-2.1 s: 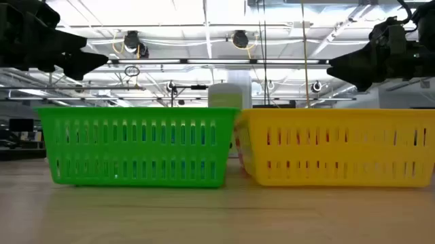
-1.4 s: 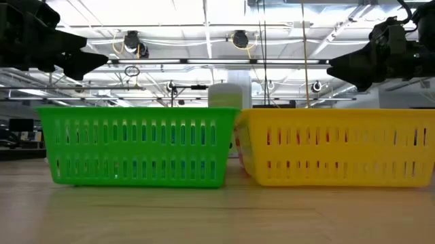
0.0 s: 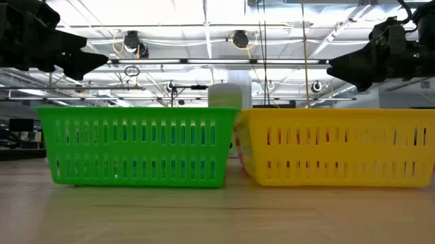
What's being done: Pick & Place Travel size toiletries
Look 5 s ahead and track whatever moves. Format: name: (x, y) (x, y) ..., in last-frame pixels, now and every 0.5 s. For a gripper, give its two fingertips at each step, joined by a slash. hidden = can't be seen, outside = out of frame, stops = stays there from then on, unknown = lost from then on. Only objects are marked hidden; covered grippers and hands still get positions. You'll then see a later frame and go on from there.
robot's right gripper: (329, 68)/(327, 74) (329, 68)/(327, 74) (329, 68)/(327, 74) (329, 68)/(327, 74) (329, 68)/(327, 74) (329, 68)/(327, 74) (329, 61)/(327, 75) (327, 69)/(327, 80) (319, 84)/(326, 86) (344, 128)/(355, 123) (345, 146)/(359, 141)

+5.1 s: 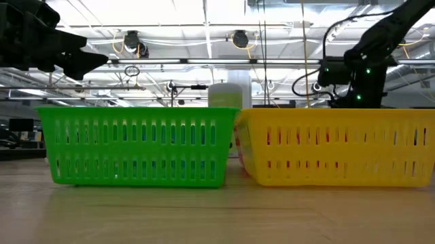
white vanity pack bag: hidden hidden hidden hidden hidden hidden hidden (293, 97) (291, 71) (300, 36) (315, 44)
robot's right gripper: (347, 149)/(361, 144) (354, 156)/(368, 151) (353, 155)/(365, 152) (355, 155)/(363, 152) (355, 154)/(360, 152) (346, 140)/(350, 140) (313, 120)/(315, 121) (293, 100)/(295, 102) (283, 68)/(283, 71) (299, 30)/(295, 36) (309, 49)/(304, 55)

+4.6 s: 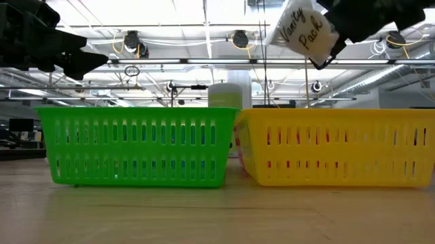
white vanity pack bag: (303, 30) (317, 47) (328, 66) (327, 96) (326, 126) (325, 155) stops
robot's right gripper: (300, 31)/(296, 37) (315, 56)/(309, 62) (326, 69)/(316, 78) (319, 70)/(301, 85) (324, 67)/(298, 87) (304, 15)/(284, 37) (271, 58)/(271, 61) (286, 104)/(294, 102) (297, 120)/(307, 119) (299, 151)/(309, 149) (301, 156)/(310, 154)

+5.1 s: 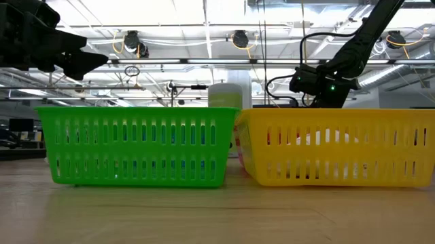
white vanity pack bag: hidden hidden hidden hidden hidden hidden hidden (277, 123) (272, 106) (274, 70) (284, 63)
robot's right gripper: (301, 156)/(310, 154) (303, 156)/(308, 155) (303, 155)/(305, 154) (301, 148)/(301, 148) (292, 130)/(292, 130) (283, 127)/(284, 127) (277, 123)/(277, 123) (271, 114)/(271, 114) (261, 94)/(261, 94) (266, 64)/(266, 64) (282, 9)/(282, 9)

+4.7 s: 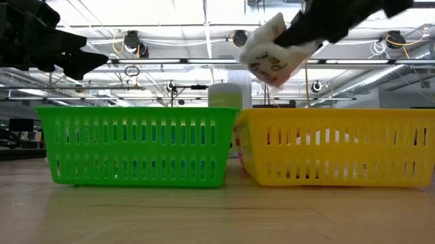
white vanity pack bag: (278, 52) (288, 70) (299, 89) (308, 98) (315, 91) (321, 98) (319, 102) (316, 110) (313, 118) (313, 123) (319, 122)
yellow plastic basket: (338, 147) (338, 147) (338, 147) (338, 147) (338, 147) (338, 147) (336, 147) (333, 147) stops
robot's right gripper: (270, 39)/(270, 39) (290, 19)/(289, 19) (291, 84)/(291, 84) (299, 86)/(293, 90) (302, 31)/(284, 51) (301, 16)/(282, 38) (321, 8)/(320, 9) (298, 83)/(298, 84) (290, 94)/(290, 94) (283, 114)/(283, 114) (284, 104)/(284, 104)

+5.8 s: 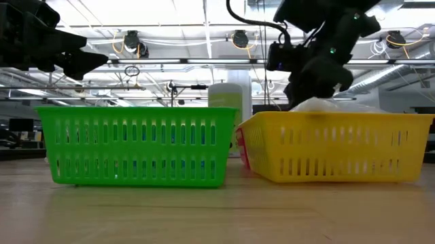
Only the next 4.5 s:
white vanity pack bag: (328, 122) (332, 121) (335, 120) stops
yellow plastic basket: (335, 146) (340, 147) (344, 147) stops
robot's right gripper: (278, 129)/(278, 129) (286, 132)/(286, 132) (283, 125)/(283, 125) (284, 96)/(284, 96) (278, 82)/(279, 81) (273, 128)/(282, 126) (273, 151)/(283, 150) (276, 154)/(283, 153) (278, 151)/(280, 151) (269, 115)/(269, 116)

